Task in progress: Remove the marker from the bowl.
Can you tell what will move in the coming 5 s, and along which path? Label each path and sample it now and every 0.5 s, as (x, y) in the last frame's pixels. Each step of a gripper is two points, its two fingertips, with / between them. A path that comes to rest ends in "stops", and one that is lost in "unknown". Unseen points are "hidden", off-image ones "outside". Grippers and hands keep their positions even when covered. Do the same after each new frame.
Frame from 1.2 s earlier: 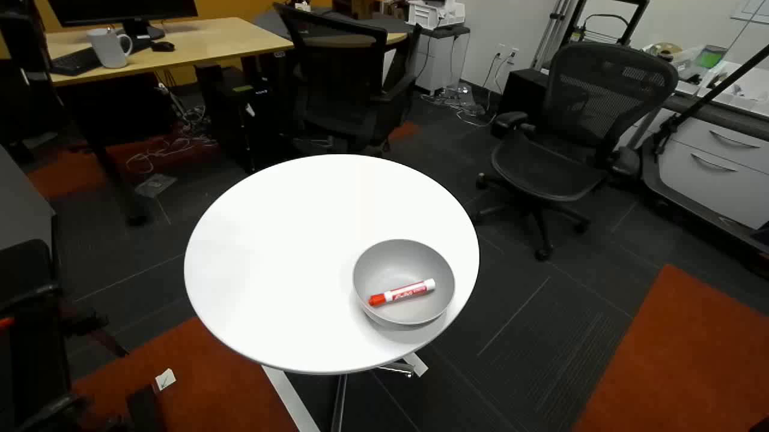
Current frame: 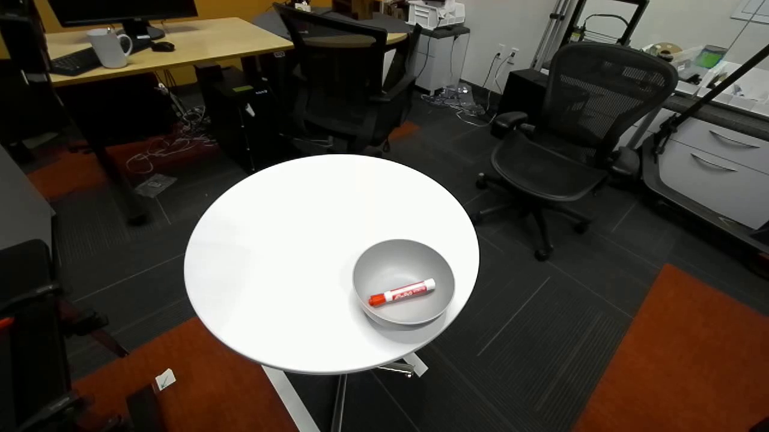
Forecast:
gripper: (50, 94)/(46, 68) (111, 94)/(113, 66) (169, 95)/(176, 64) (228, 136)/(242, 103) (260, 178)/(275, 141) (263, 181)/(276, 143) (345, 221)/(339, 179) (388, 249)/(375, 209) (395, 277)/(383, 237) (405, 297)/(393, 257) (415, 306)/(403, 267)

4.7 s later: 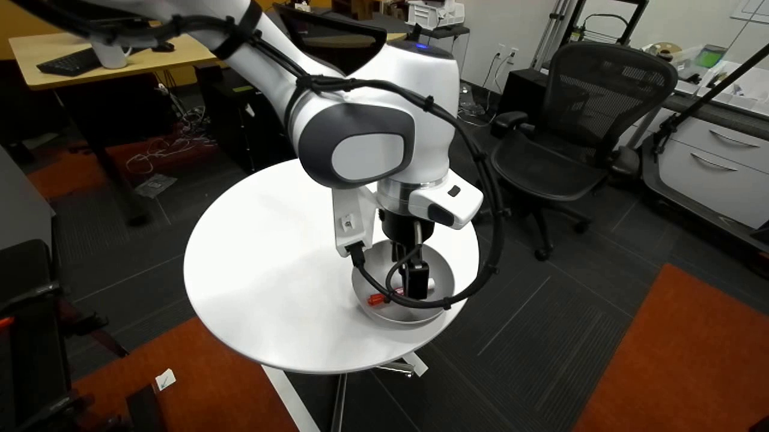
red and white marker: (401, 293) (401, 293) (401, 294) (391, 284) (359, 252) (327, 220) (280, 223) (270, 253) (282, 276) (294, 285) (297, 284)
gripper: (411, 302)/(399, 262) (417, 310)/(405, 271) (415, 310)/(409, 290) (413, 299)/(411, 291) (421, 254)/(418, 246) (364, 219)/(363, 211) (284, 230)/(287, 222) (280, 261)/(283, 253) (293, 286)/(295, 278) (304, 296)/(308, 280) (307, 296)/(314, 261)

